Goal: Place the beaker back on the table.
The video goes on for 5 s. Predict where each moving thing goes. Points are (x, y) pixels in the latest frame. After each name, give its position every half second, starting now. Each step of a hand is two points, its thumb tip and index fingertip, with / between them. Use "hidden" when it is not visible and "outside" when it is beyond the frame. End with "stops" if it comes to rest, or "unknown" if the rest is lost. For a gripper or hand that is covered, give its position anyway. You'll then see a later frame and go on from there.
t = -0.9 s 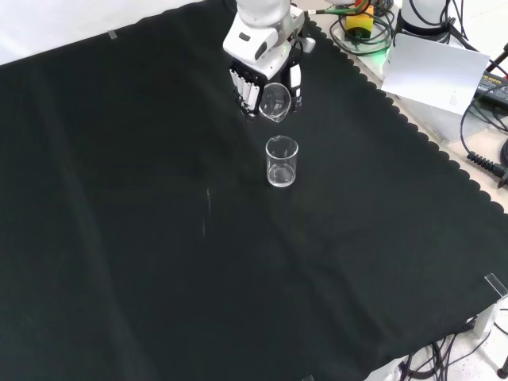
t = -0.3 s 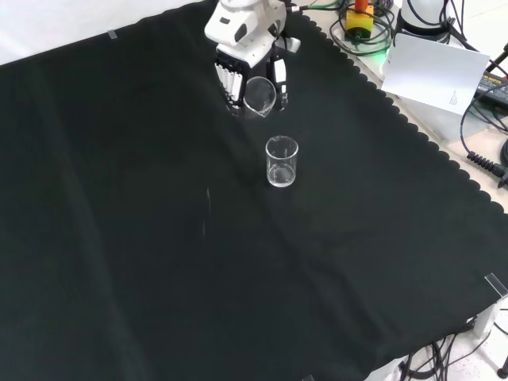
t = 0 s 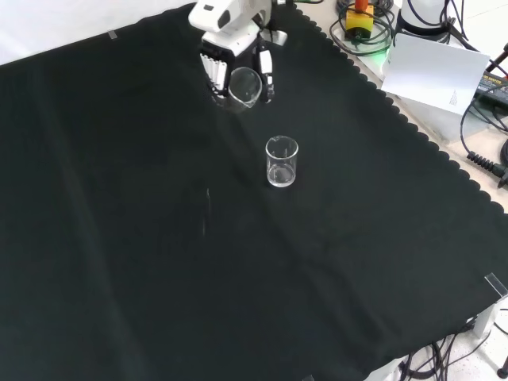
clear glass beaker: (240, 90) (227, 104) (217, 121) (208, 136) (207, 140) (206, 143) (206, 144) (207, 145) (207, 146) (205, 150) (204, 152)
white and black robot hand: (268, 99)/(221, 100) (254, 112)/(206, 112) (242, 127)/(196, 130) (233, 140)/(187, 145) (231, 144)/(186, 150) (230, 146)/(185, 152) (230, 147)/(185, 153) (231, 148)/(186, 153) (230, 150)/(186, 153) (225, 150)/(183, 152) (224, 147)/(180, 149)

